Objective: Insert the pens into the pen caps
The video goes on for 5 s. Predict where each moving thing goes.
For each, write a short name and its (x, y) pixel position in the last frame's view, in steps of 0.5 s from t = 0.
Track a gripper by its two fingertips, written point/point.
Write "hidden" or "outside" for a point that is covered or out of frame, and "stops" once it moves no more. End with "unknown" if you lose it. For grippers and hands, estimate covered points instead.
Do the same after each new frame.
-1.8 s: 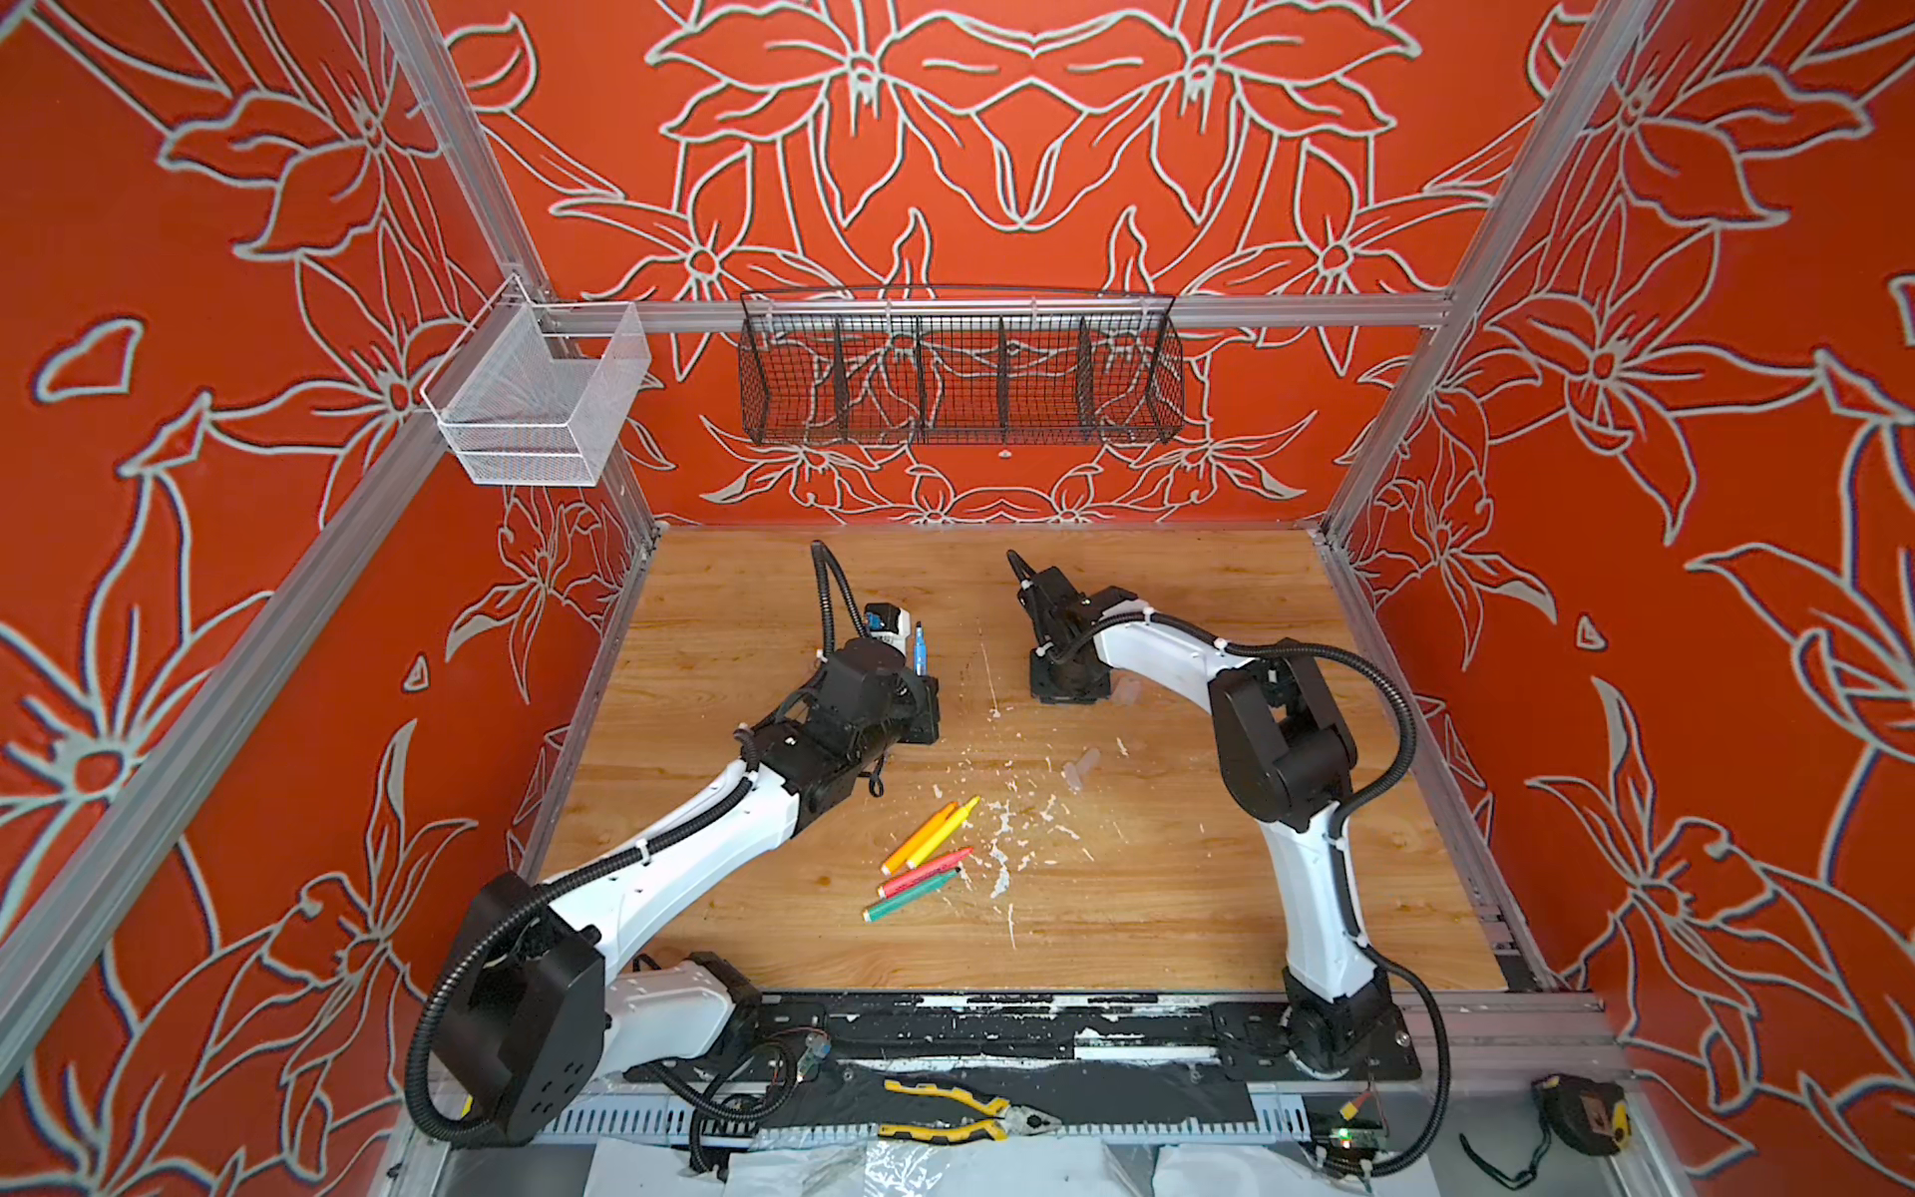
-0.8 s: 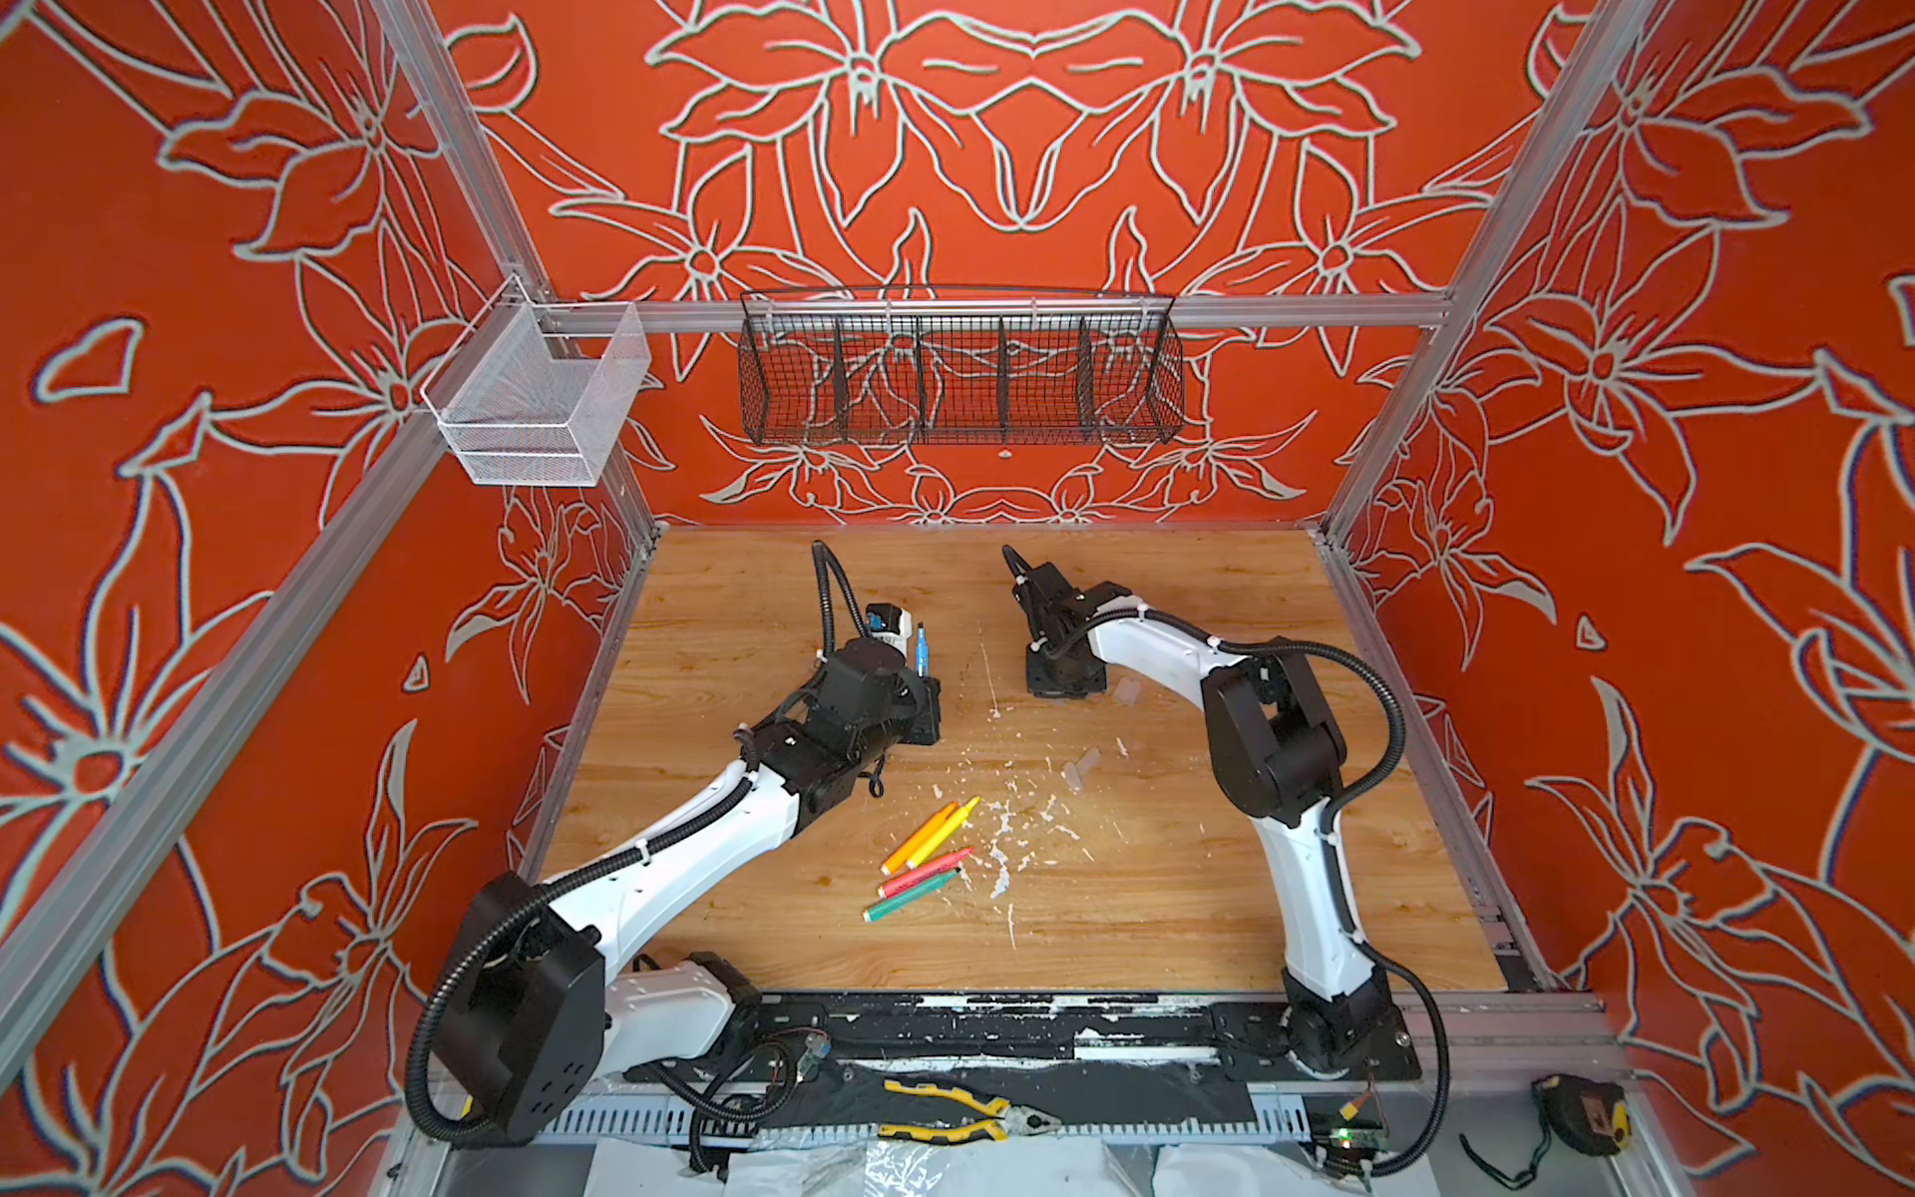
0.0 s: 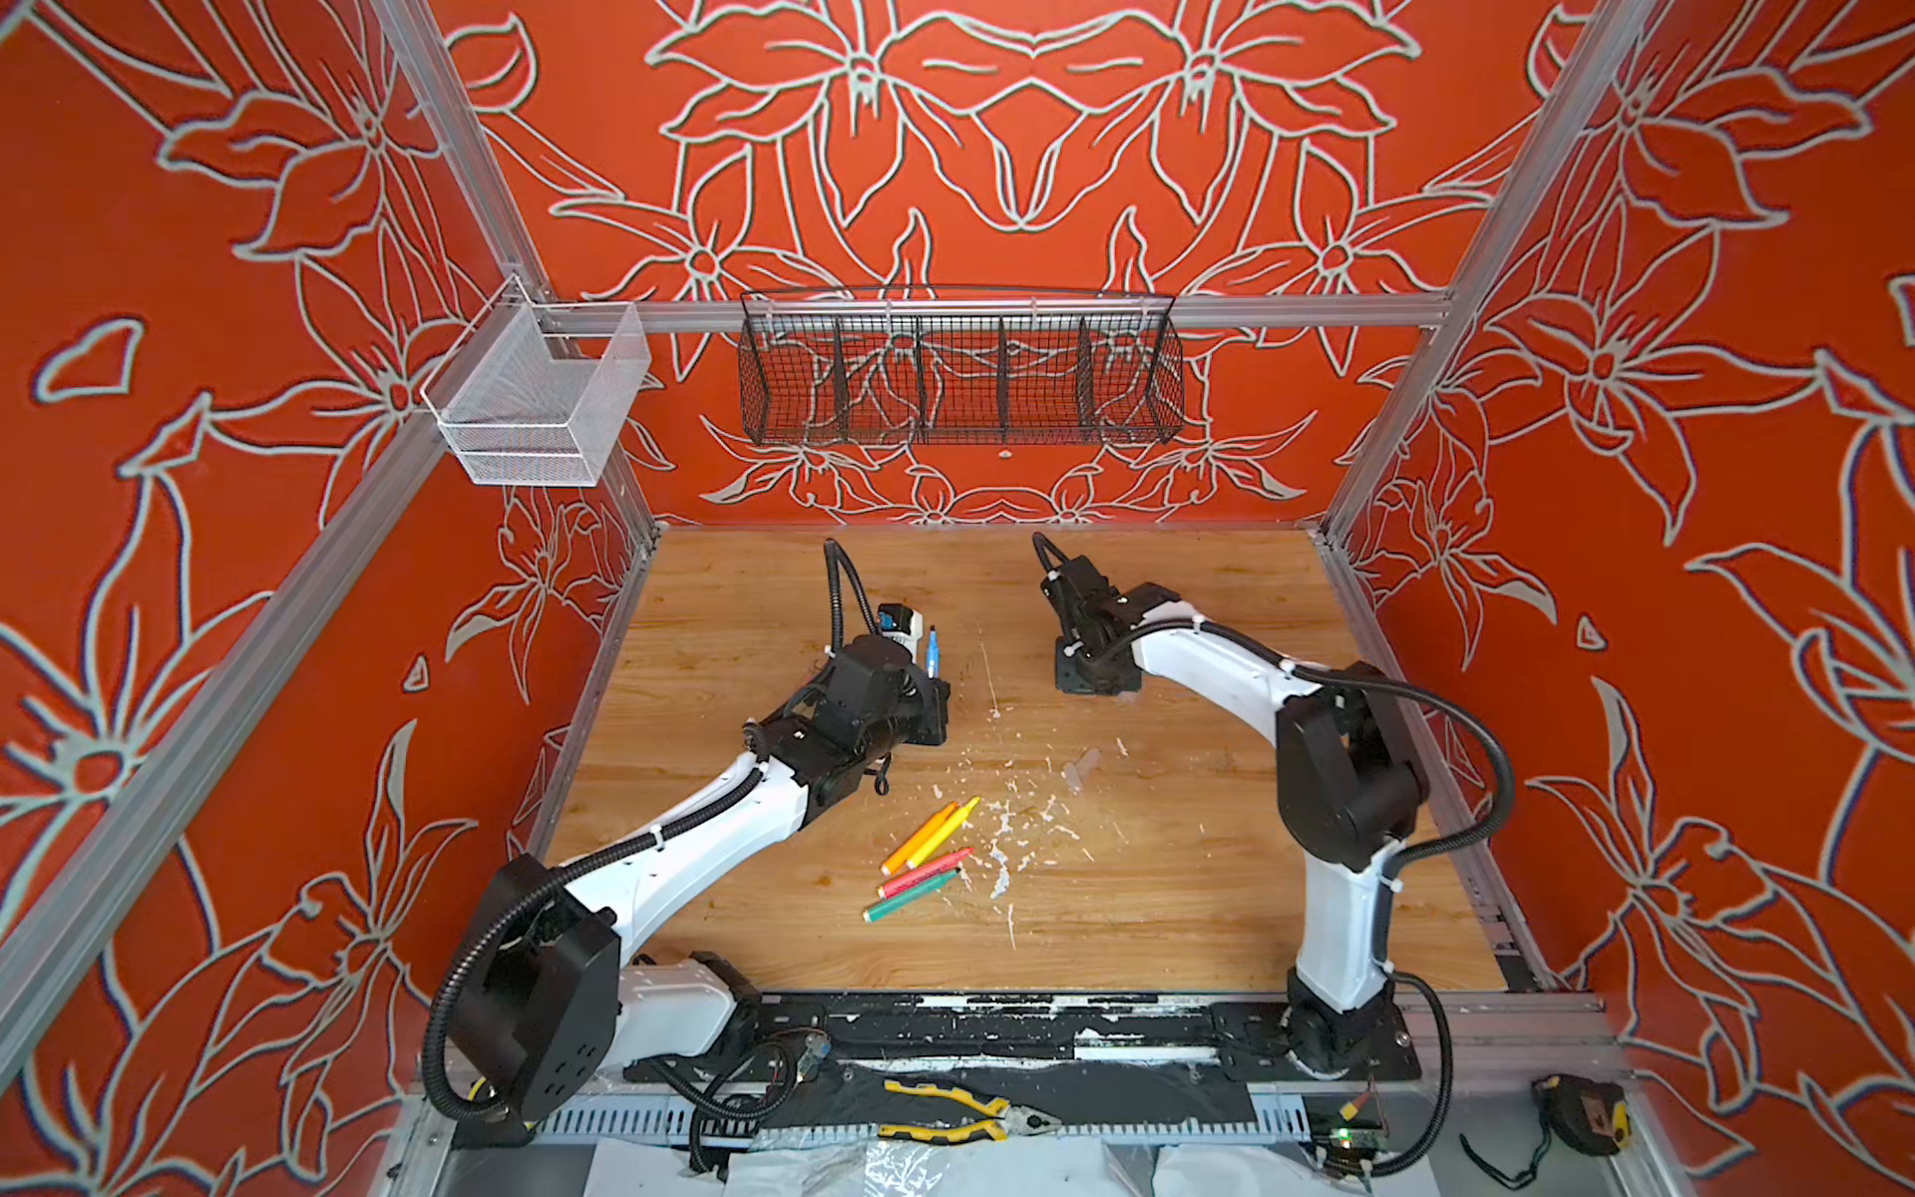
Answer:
blue pen: (930, 664) (970, 669) (1007, 689) (1023, 699) (1033, 705) (1035, 704) (1038, 703) (1036, 701) (1033, 698) (1056, 722) (1069, 737)
translucent pen cap: hidden hidden hidden hidden (1059, 649) (1052, 654) (1050, 665) (1048, 666) (1045, 665) (1069, 693) (1084, 710)
robot's left gripper: (937, 688)/(944, 689) (975, 697)/(982, 698) (1018, 715)/(1024, 718) (1030, 722)/(1036, 725) (1041, 731)/(1047, 734) (1041, 731)/(1047, 734) (1039, 728)/(1045, 731) (1037, 734)/(1043, 738) (1037, 726)/(1043, 730) (1069, 740)/(1075, 744) (1074, 748)/(1081, 753)
robot's right gripper: (1085, 679)/(1096, 679) (1105, 604)/(1116, 606) (1128, 630)/(1138, 632) (1100, 627)/(1108, 629) (1067, 635)/(1073, 637) (1048, 643)/(1053, 646) (1043, 661)/(1048, 663) (1032, 676)/(1043, 677) (1054, 682)/(1085, 685) (1069, 666)/(1100, 674) (1075, 668)/(1094, 673)

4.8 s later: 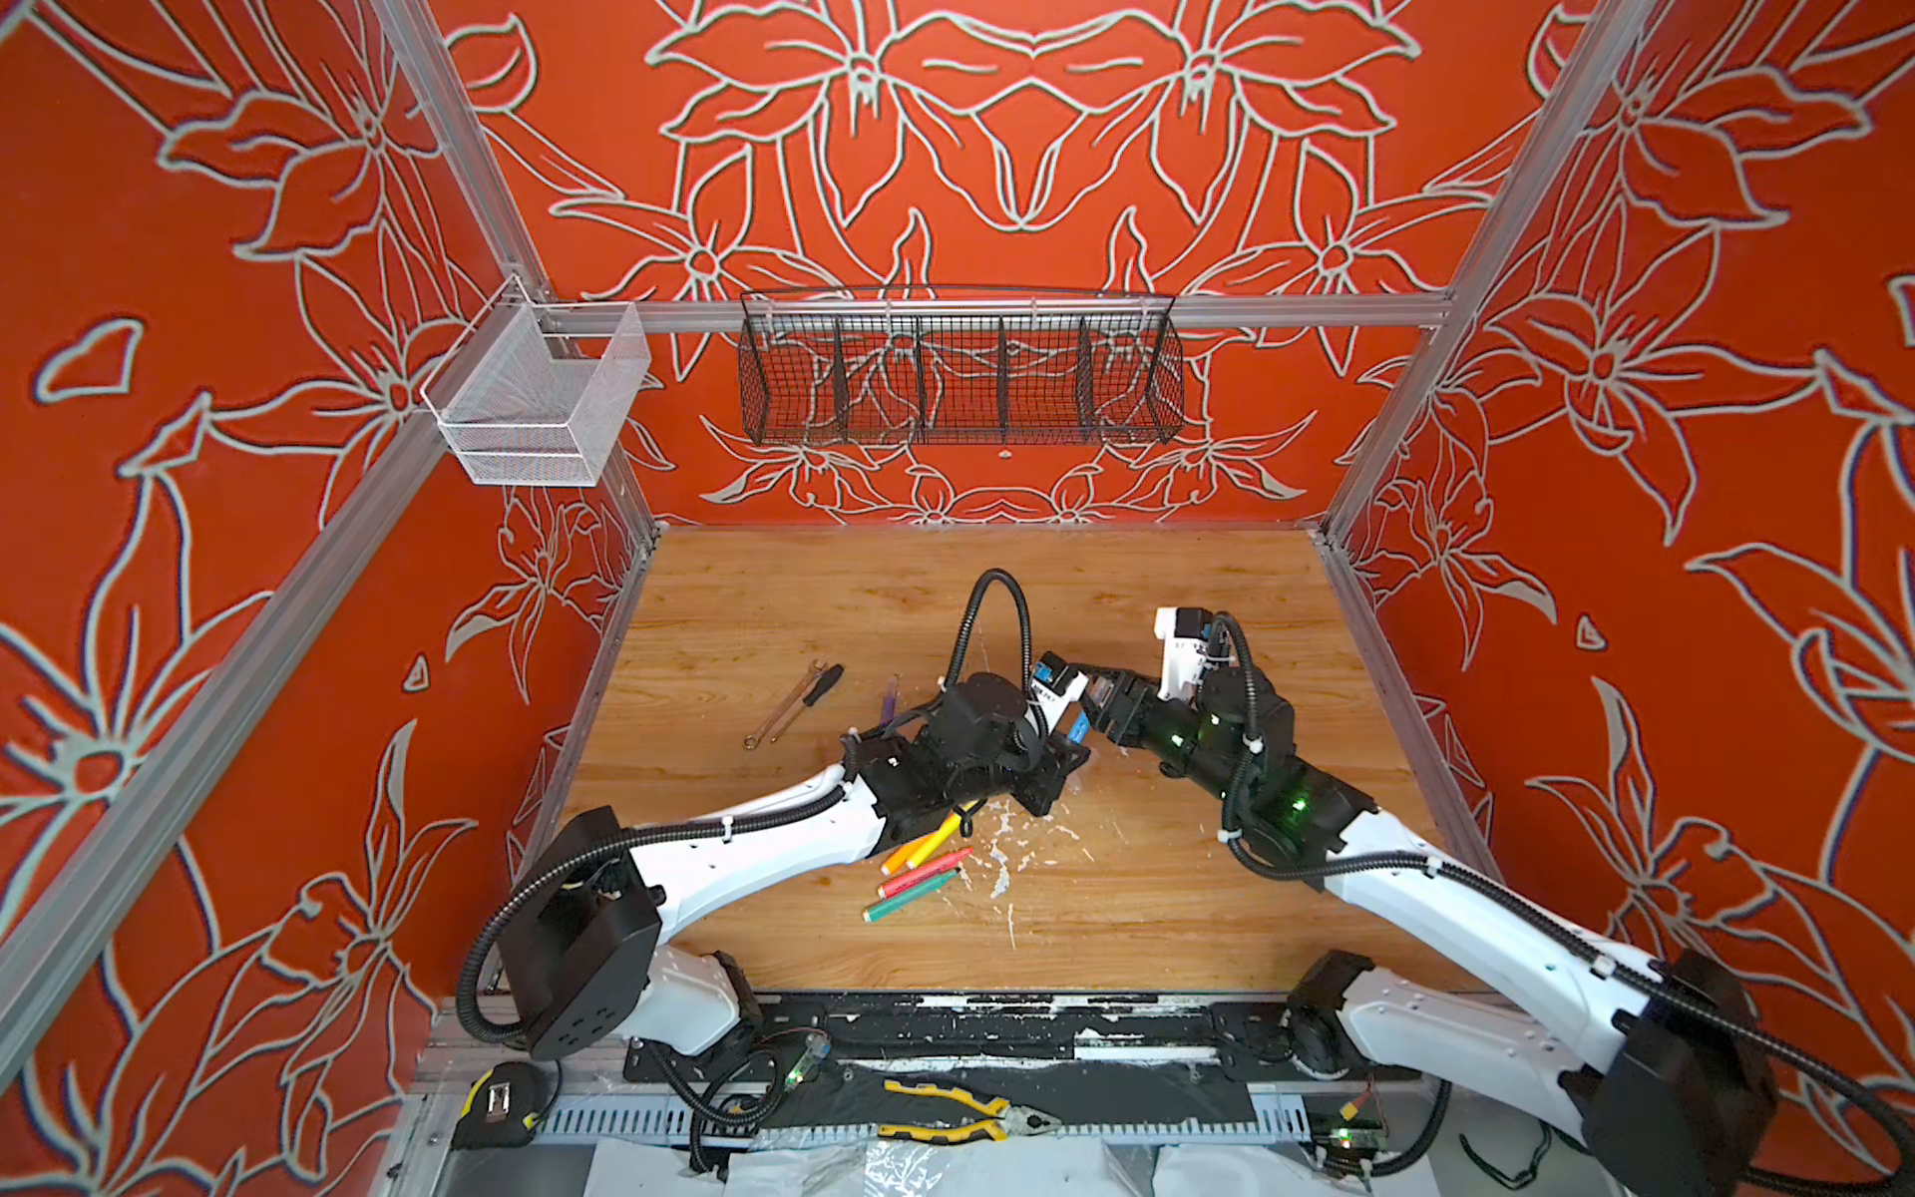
blue pen: (1071, 739) (1067, 733) (1061, 717) (1067, 680) (1037, 637) hidden hidden hidden (919, 733) hidden (919, 733)
translucent pen cap: (1086, 712) (1083, 705) (1077, 687) (1082, 650) (1052, 604) hidden hidden hidden hidden hidden (922, 706)
robot's left gripper: (1077, 747)/(1083, 752) (1074, 749)/(1081, 754) (1047, 739)/(1053, 743) (1062, 692)/(1069, 697) (1045, 669)/(1052, 674) (924, 699)/(932, 700) (917, 717)/(924, 717) (917, 730)/(924, 730) (912, 736)/(931, 735) (914, 723)/(940, 723) (918, 843)/(946, 851)
robot's right gripper: (1070, 668)/(1095, 674) (1079, 671)/(1087, 673) (1052, 670)/(1059, 672) (1070, 627)/(1077, 629) (1050, 638)/(1065, 642) (1096, 683)/(1145, 694) (1112, 706)/(1167, 717) (1110, 704)/(1164, 715) (1115, 704)/(1169, 714) (1121, 700)/(1176, 710) (1133, 693)/(1186, 705)

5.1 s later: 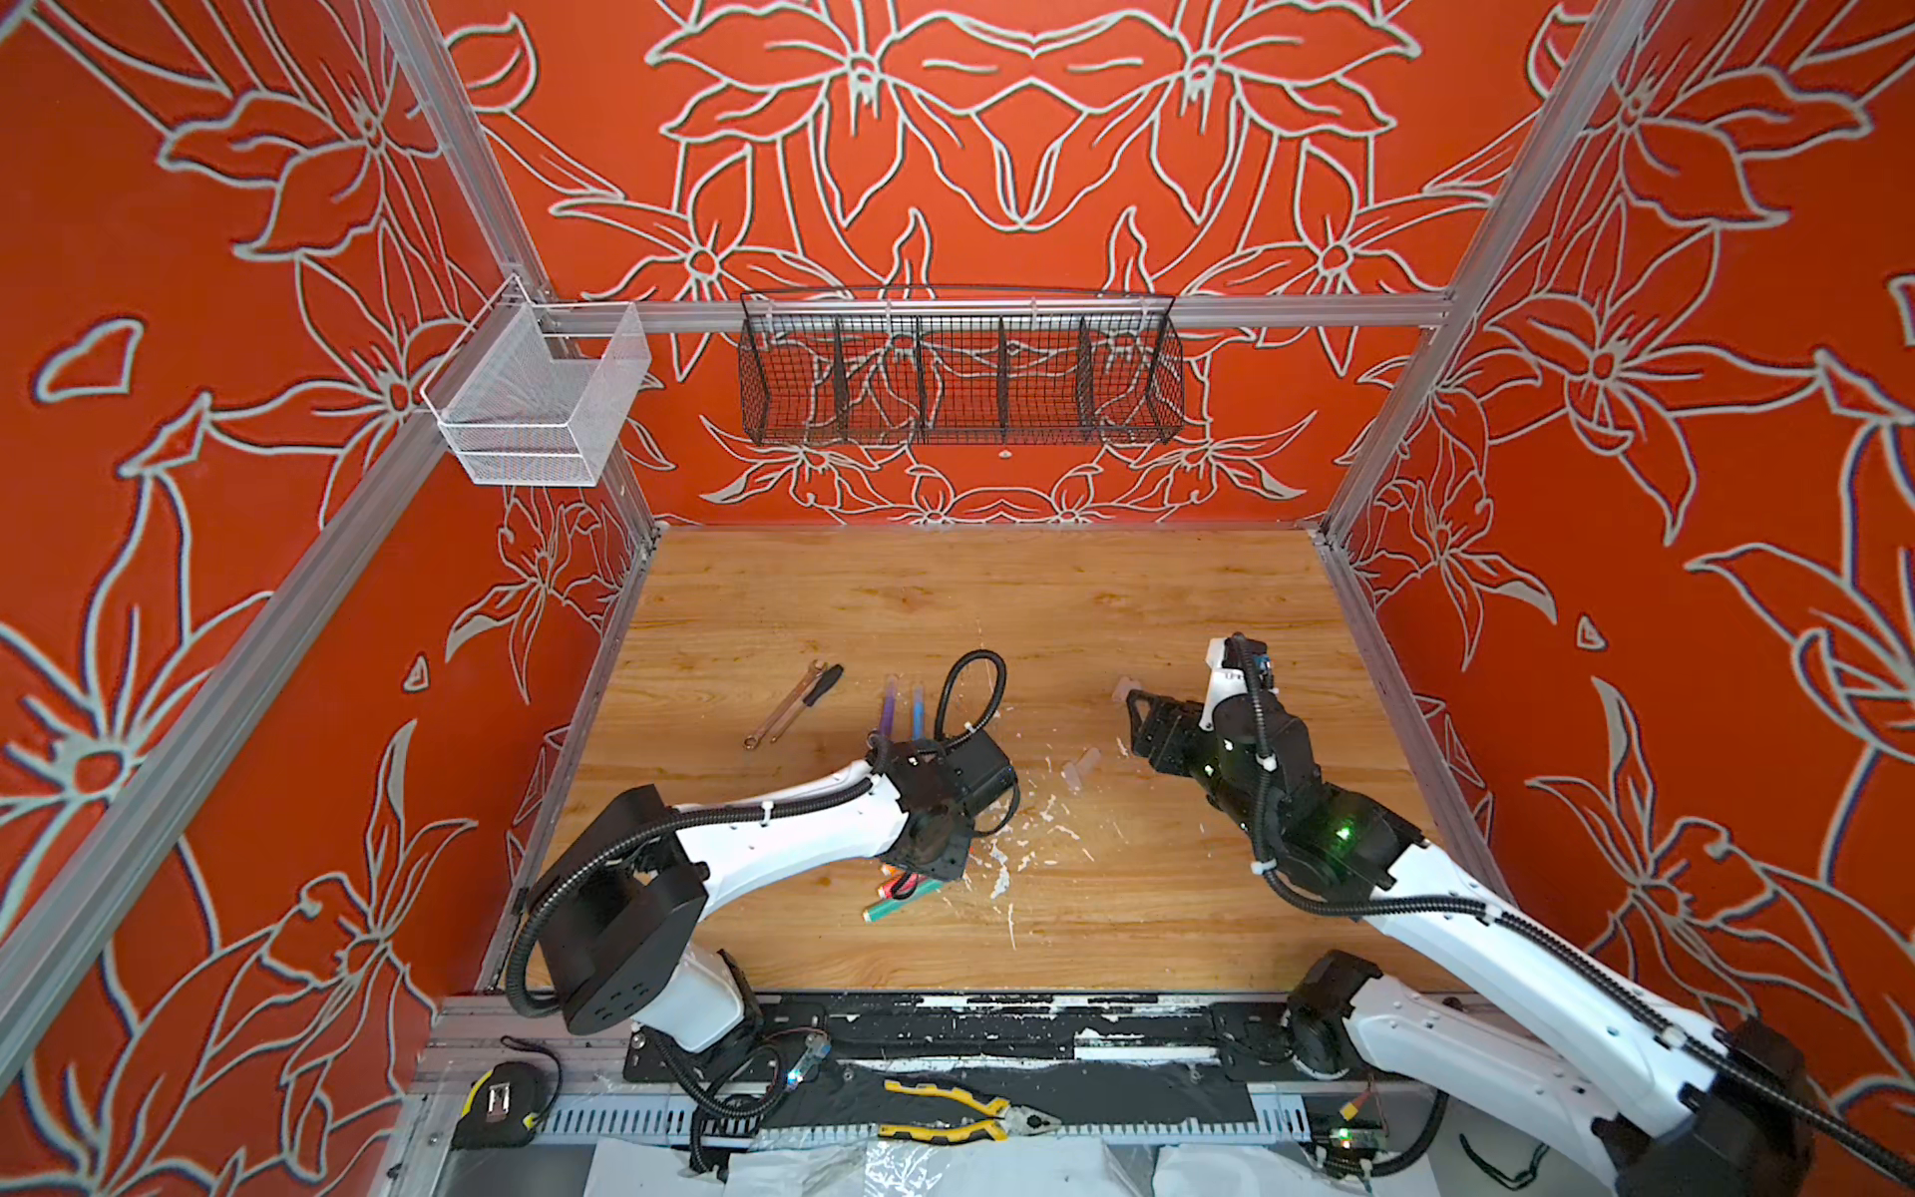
orange pen: (919, 838) (919, 838) (919, 838) (919, 838) (919, 838) hidden hidden hidden (1058, 702) (1084, 721) (1091, 732)
robot's left gripper: (912, 847)/(939, 855) (899, 842)/(926, 848) (895, 838)/(920, 844) (890, 842)/(911, 846) (897, 842)/(911, 845) (891, 823)/(900, 825) (985, 696)/(992, 698) (990, 731)/(997, 733) (1037, 729)/(1043, 732) (1066, 753)/(1072, 757) (1078, 758)/(1083, 763)
robot's right gripper: (1133, 693)/(1186, 705) (1132, 694)/(1185, 705) (1130, 696)/(1183, 707) (1129, 699)/(1182, 710) (1127, 702)/(1181, 712) (1127, 702)/(1180, 713) (1123, 706)/(1172, 716) (1110, 696)/(1147, 707) (1066, 717)/(1095, 723) (1071, 710)/(1095, 715) (1081, 708)/(1093, 711)

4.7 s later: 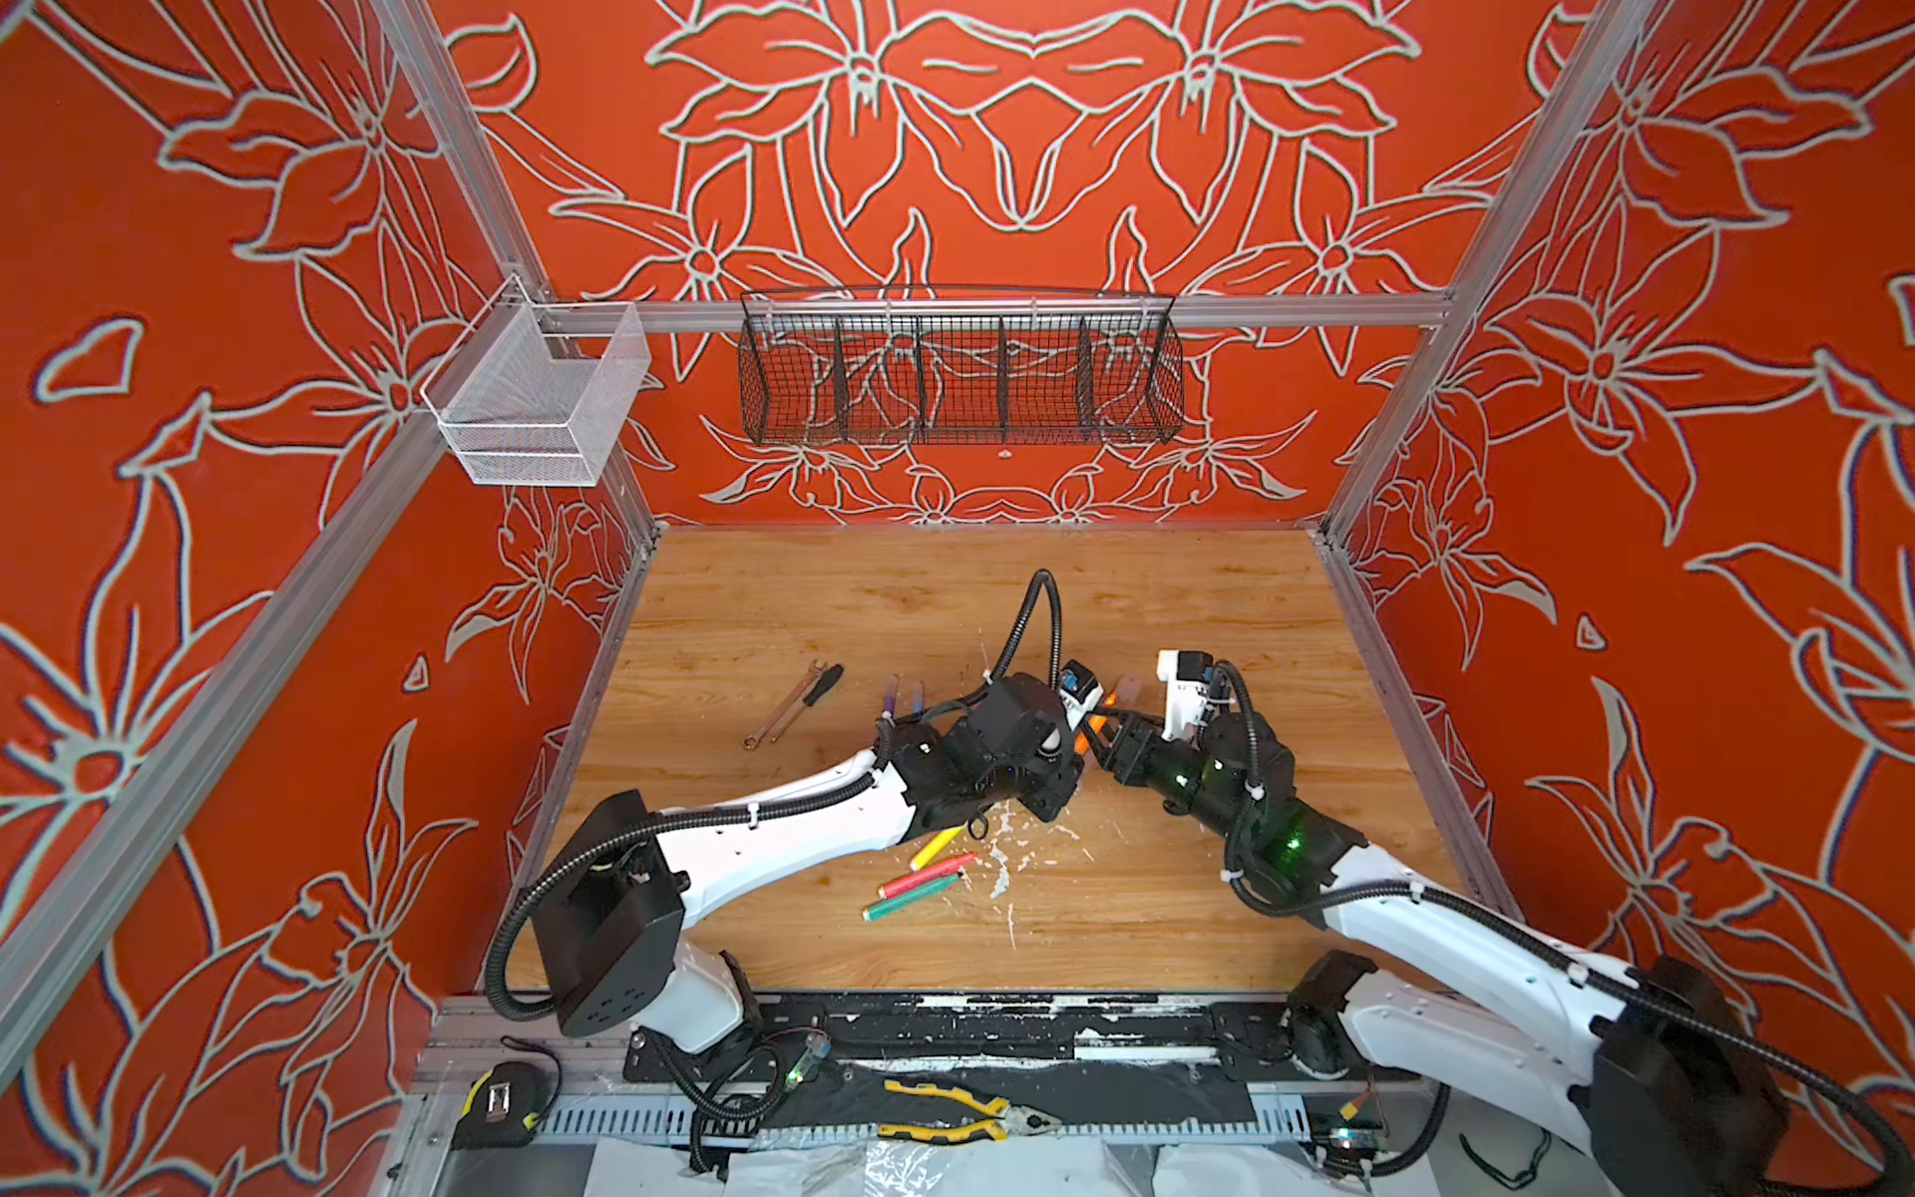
orange pen: (1089, 730) (1092, 733) (1083, 736) (1061, 722) (1013, 700) (965, 677) (937, 663) stops
robot's left gripper: (1072, 757)/(1077, 762) (1075, 759)/(1084, 767) (1070, 749)/(1089, 767) (1074, 749)/(1088, 762) (1079, 755)/(1086, 761) (1015, 719)/(1023, 722) (932, 692)/(940, 693) stops
robot's right gripper: (1077, 709)/(1094, 713) (1083, 709)/(1089, 711) (1067, 712)/(1073, 714) (1067, 716)/(1071, 718) (1070, 716)/(1074, 718) (1086, 699)/(1116, 711) (1099, 724)/(1144, 733) (1093, 770)/(1140, 773) (1077, 761)/(1125, 762) stops

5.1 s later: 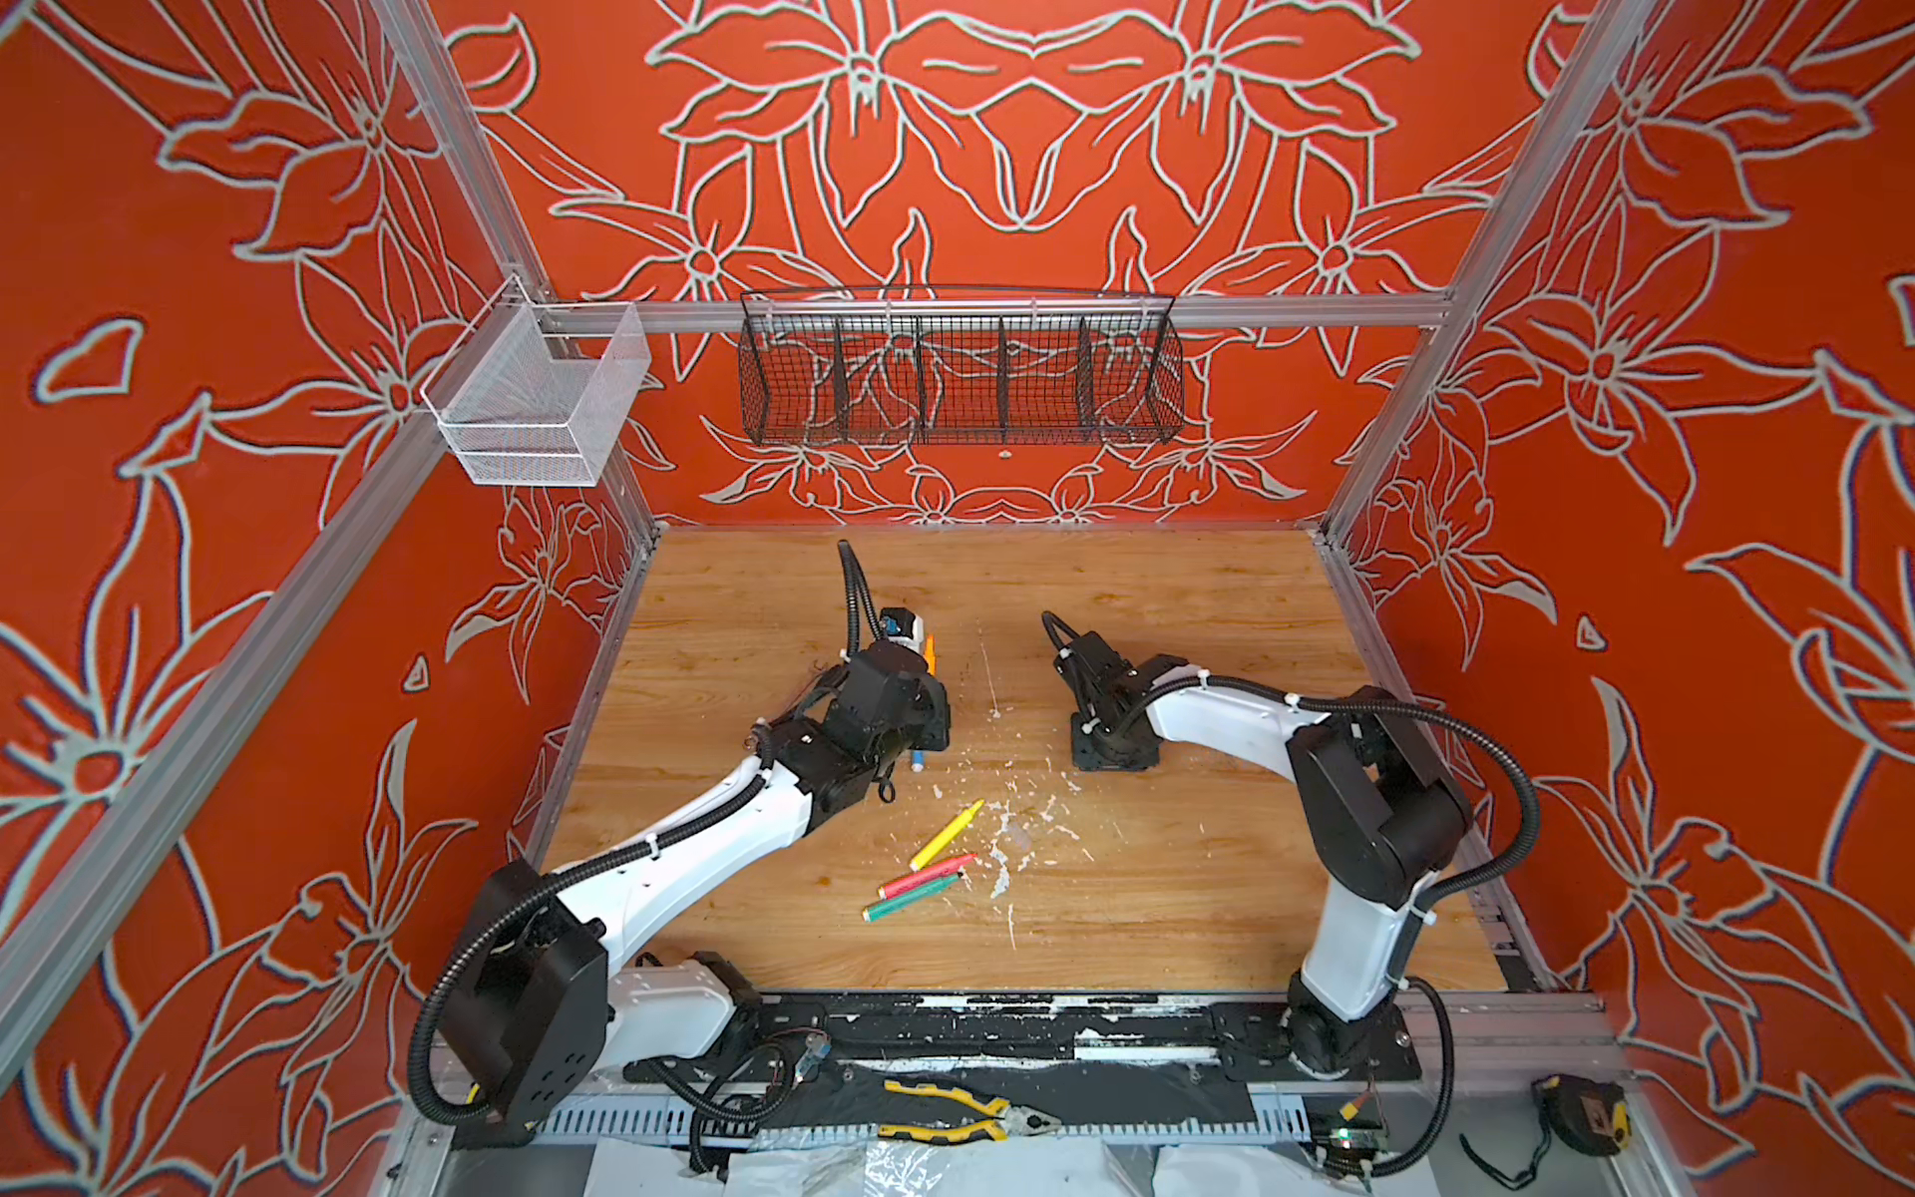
orange pen: (928, 664) (928, 664) (937, 667) (972, 676) (1041, 724) (1071, 742) stops
translucent pen cap: hidden hidden hidden hidden (1137, 691) (1112, 684) (1093, 683) (1091, 684) (1104, 682) (1081, 694) (1095, 685)
robot's left gripper: (930, 691)/(938, 691) (930, 690)/(938, 690) (939, 693)/(947, 694) (981, 701)/(988, 703) (1047, 750)/(1053, 753) (1078, 770)/(1084, 774) (1074, 758)/(1081, 762) stops
robot's right gripper: (1092, 757)/(1120, 758) (1095, 758)/(1109, 759) (1102, 761)/(1112, 761) (1105, 664)/(1116, 667) (1142, 686)/(1150, 689) (1108, 673)/(1112, 676) (1092, 676)/(1096, 679) (1088, 677)/(1092, 680) (1106, 671)/(1110, 673) (1081, 686)/(1085, 688) (1098, 673)/(1102, 676)

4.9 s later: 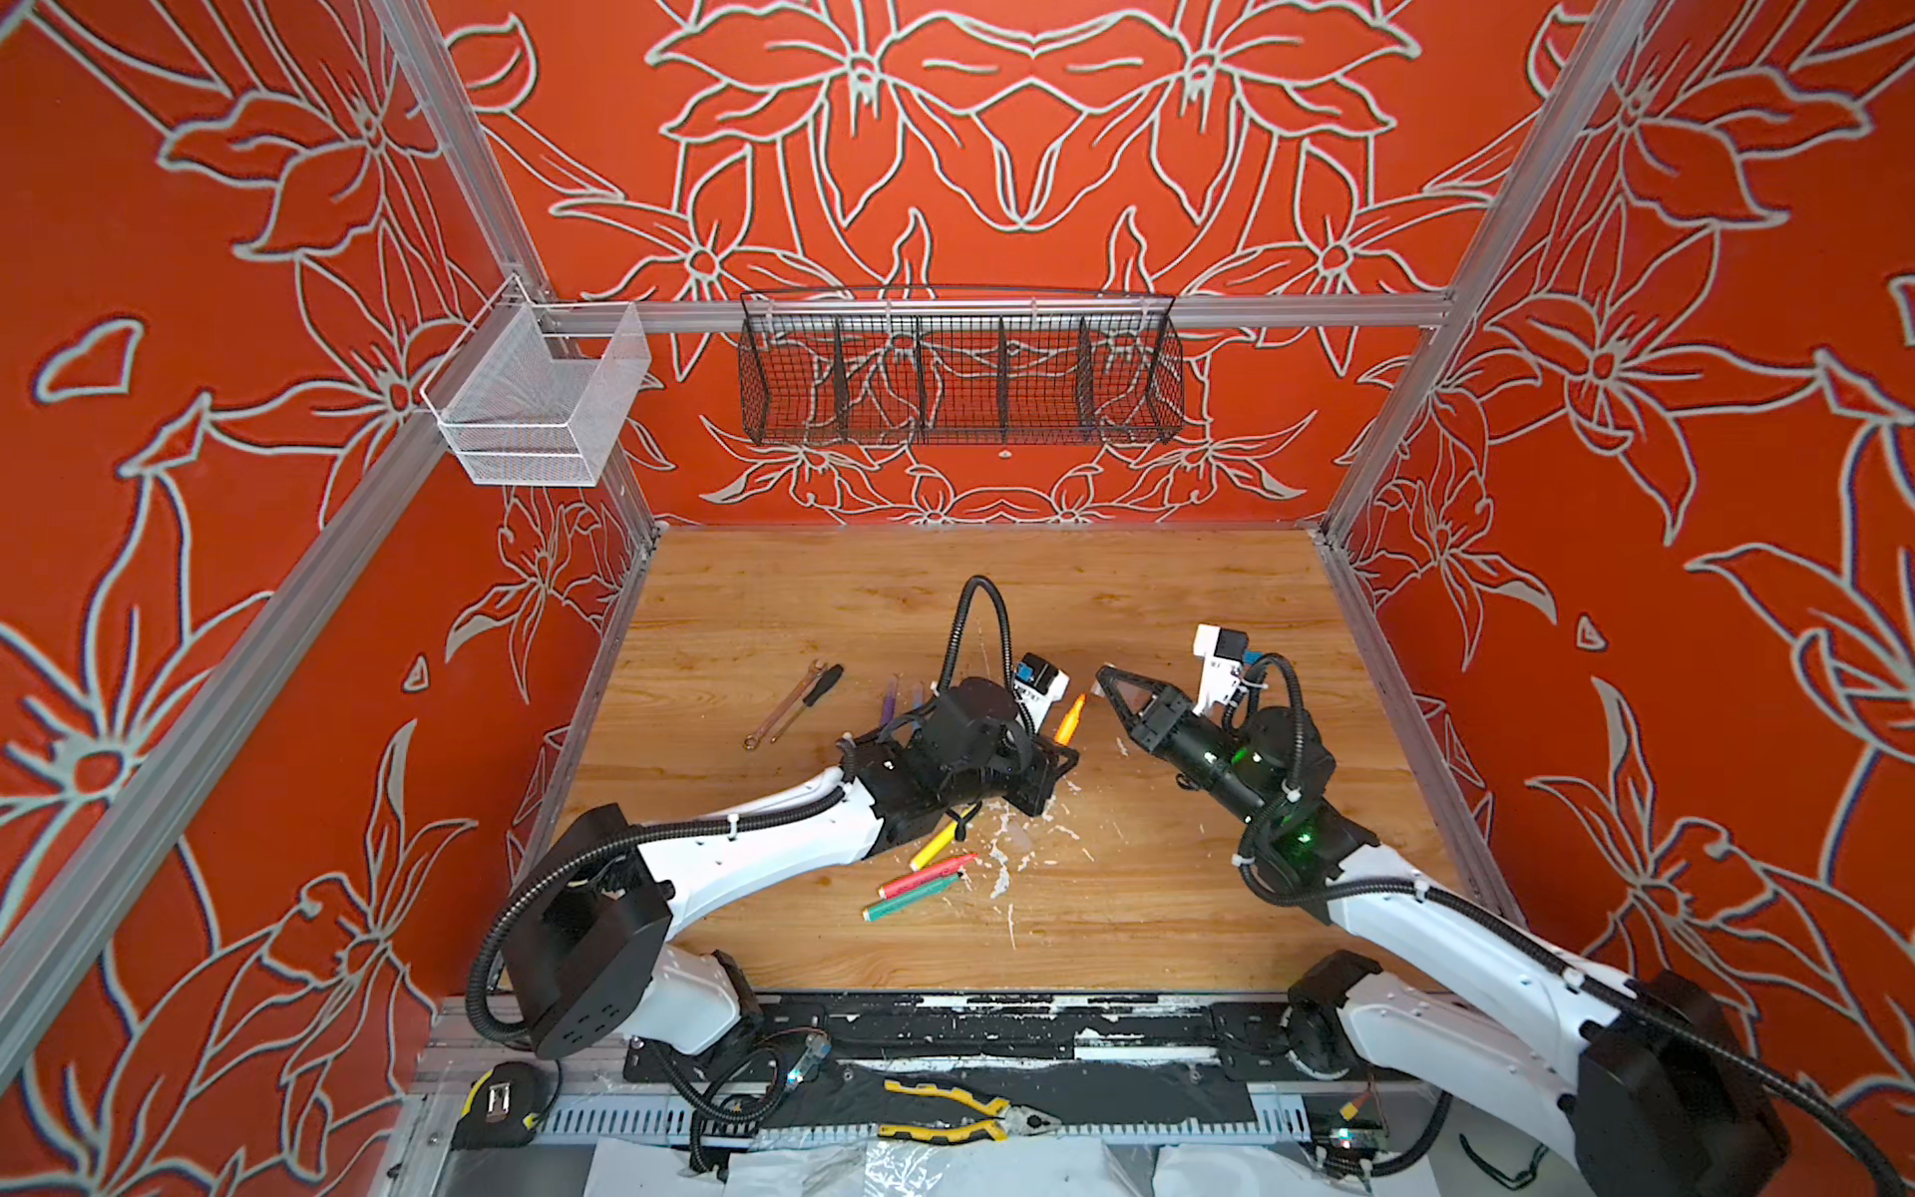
translucent pen cap: (1095, 685) (1092, 685) (1089, 685) (1086, 685) (1074, 689) (1058, 691) (1054, 691) (1076, 699) (1098, 713) stops
robot's right gripper: (1100, 672)/(1104, 675) (1084, 683)/(1087, 685) (1095, 673)/(1098, 675) (1086, 677)/(1090, 680) (1077, 680)/(1080, 683) (1050, 691)/(1054, 692) (1053, 699)/(1073, 703) (1116, 676)/(1140, 686) (1105, 687)/(1126, 695) (1098, 692)/(1107, 695) (1090, 689)/(1096, 691)

